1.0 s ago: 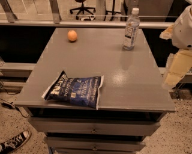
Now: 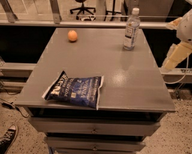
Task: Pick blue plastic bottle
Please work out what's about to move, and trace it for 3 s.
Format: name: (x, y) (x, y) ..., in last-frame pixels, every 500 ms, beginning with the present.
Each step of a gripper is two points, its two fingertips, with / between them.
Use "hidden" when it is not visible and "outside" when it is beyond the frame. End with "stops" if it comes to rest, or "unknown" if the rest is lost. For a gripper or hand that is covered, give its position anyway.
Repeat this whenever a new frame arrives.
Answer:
robot gripper: (164, 70)/(167, 26) (157, 59)/(166, 21) (143, 47)/(157, 17) (134, 41)/(149, 17) (126, 38)/(143, 17) (125, 35)/(135, 21) (124, 32)/(128, 25)

